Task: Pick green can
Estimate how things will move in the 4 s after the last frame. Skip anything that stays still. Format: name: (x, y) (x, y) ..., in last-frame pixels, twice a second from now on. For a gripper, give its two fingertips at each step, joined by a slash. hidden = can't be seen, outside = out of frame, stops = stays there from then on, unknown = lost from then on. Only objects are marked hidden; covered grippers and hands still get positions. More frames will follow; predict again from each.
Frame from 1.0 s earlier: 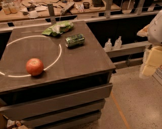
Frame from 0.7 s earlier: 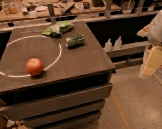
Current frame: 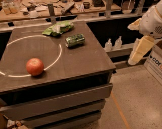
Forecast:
green soda can: (75, 41) (75, 41) (75, 41) (75, 41) (75, 41) (75, 41) (75, 41) (77, 38) (79, 32)
robot gripper: (131, 63)/(131, 56) (118, 53)/(118, 46) (106, 49)/(105, 43) (97, 47)/(96, 41) (87, 46)/(86, 39) (82, 46)/(80, 39) (79, 48)/(74, 39) (80, 43)/(75, 36) (82, 38)/(78, 30)

